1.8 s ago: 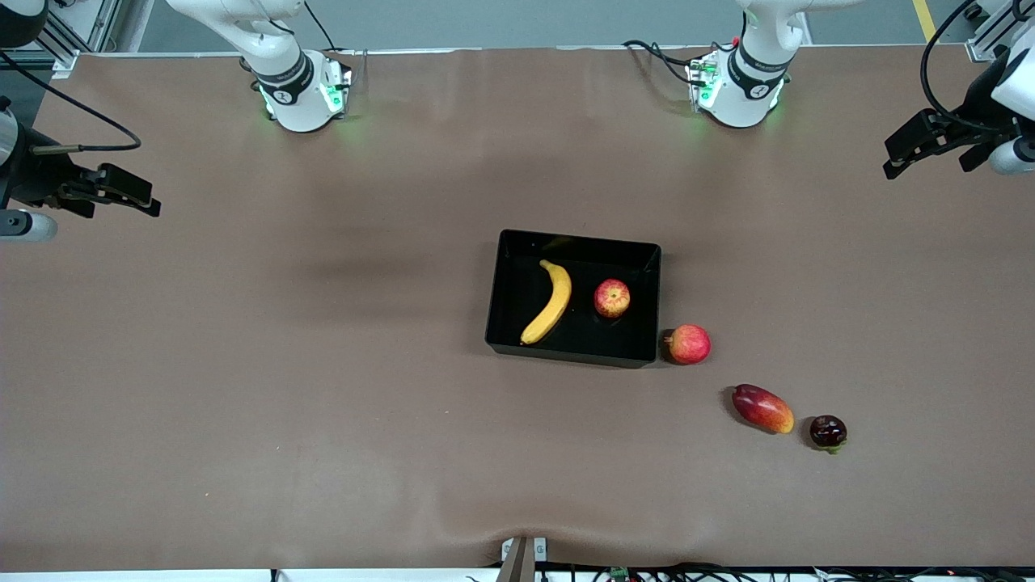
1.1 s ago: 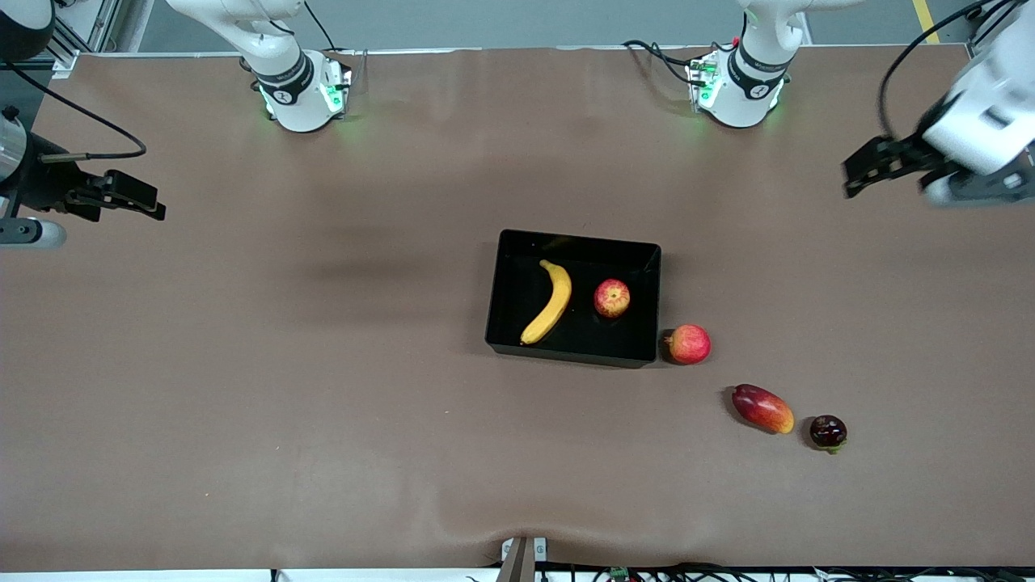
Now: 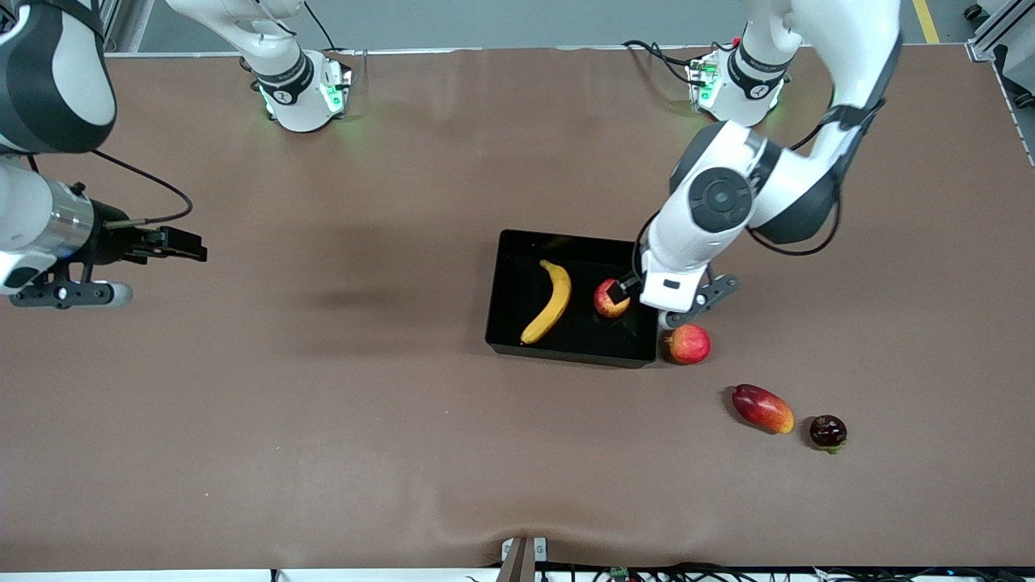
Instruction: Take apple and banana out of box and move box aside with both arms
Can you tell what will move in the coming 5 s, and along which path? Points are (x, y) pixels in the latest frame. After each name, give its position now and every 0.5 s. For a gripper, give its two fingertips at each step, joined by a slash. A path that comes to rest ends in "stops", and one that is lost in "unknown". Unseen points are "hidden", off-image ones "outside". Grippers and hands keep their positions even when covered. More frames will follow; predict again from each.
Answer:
red-yellow apple: (611, 297) hidden hidden hidden (765, 309) (807, 320) (842, 333) stops
robot's left gripper: (619, 296)/(659, 270) (601, 304)/(635, 277) (597, 311)/(627, 287) (603, 317)/(631, 297) (707, 316)/(745, 297) (812, 332)/(848, 320) (828, 340)/(862, 333) (814, 347)/(858, 340) (717, 319)/(764, 311) (576, 278)/(622, 279) (529, 287)/(571, 288)
robot's right gripper: (149, 258)/(204, 256) (184, 274)/(236, 269) (224, 290)/(273, 284) (241, 296)/(289, 289) (268, 314)/(313, 307) (279, 316)/(323, 309) (289, 312)/(334, 307) stops

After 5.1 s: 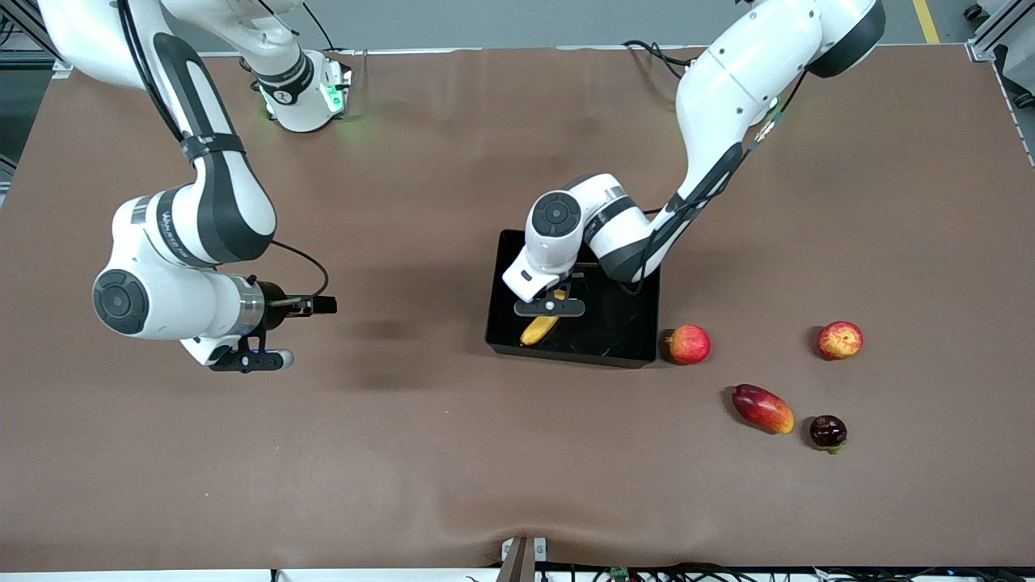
yellow banana: (550, 302) (540, 306) (543, 323) (647, 323) (749, 322) stops
black box: (574, 299) (574, 299) (579, 309) (579, 309) (579, 309) (579, 309) (579, 309) (579, 309) (579, 309) (517, 321) (447, 335)
robot's left gripper: (523, 292)/(565, 292) (529, 298)/(552, 299) (539, 313)/(558, 313) (616, 314)/(637, 311) (745, 313)/(765, 308) (749, 310)/(768, 309) (743, 314)/(761, 318) (733, 324)/(765, 330) (773, 327)/(828, 332) (844, 313)/(915, 311) (864, 259)/(942, 254)
robot's right gripper: (289, 308)/(333, 306) (287, 308)/(332, 306) (305, 301)/(350, 303) (360, 287)/(403, 297) (397, 281)/(439, 295) (437, 280)/(481, 289) (470, 295)/(515, 292) (480, 312)/(522, 304) (495, 314)/(509, 311) (486, 315)/(487, 315) (374, 321)/(375, 321)

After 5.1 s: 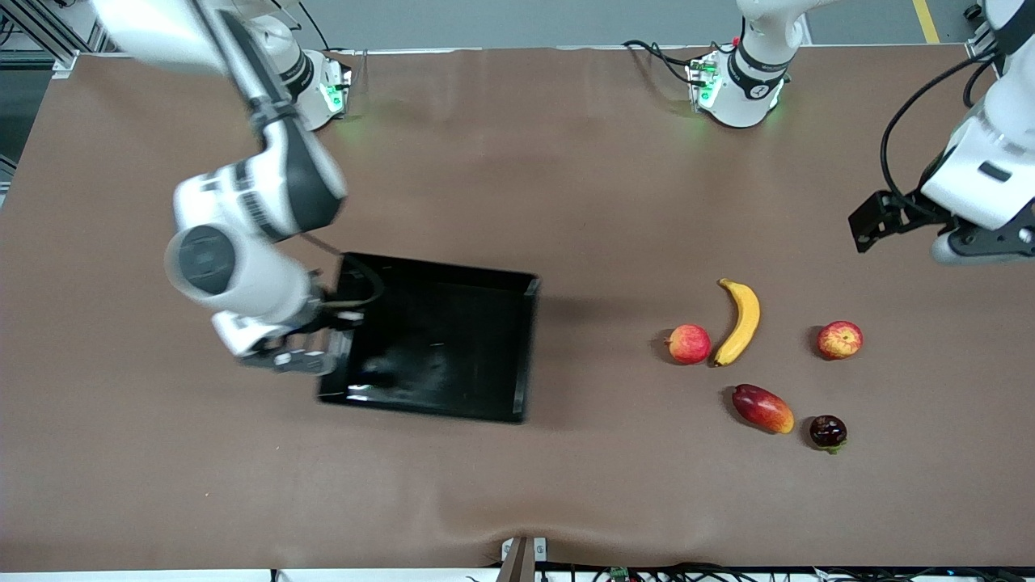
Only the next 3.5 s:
black box: (430, 338) (294, 344) (227, 344) (232, 347) stops
robot's left gripper: (861, 246)/(937, 241) (868, 209)/(941, 205) (863, 204)/(935, 200) (871, 203)/(944, 197) (872, 203)/(944, 197) (873, 203)/(945, 197) (876, 203)/(948, 197) (887, 204)/(960, 196)
robot's right gripper: (339, 325)/(340, 325) (212, 336)/(213, 336) (156, 336)/(157, 336) (159, 338)/(166, 339) (119, 337)/(156, 338) (113, 319)/(166, 315) (93, 253)/(156, 251) (82, 210)/(145, 210)

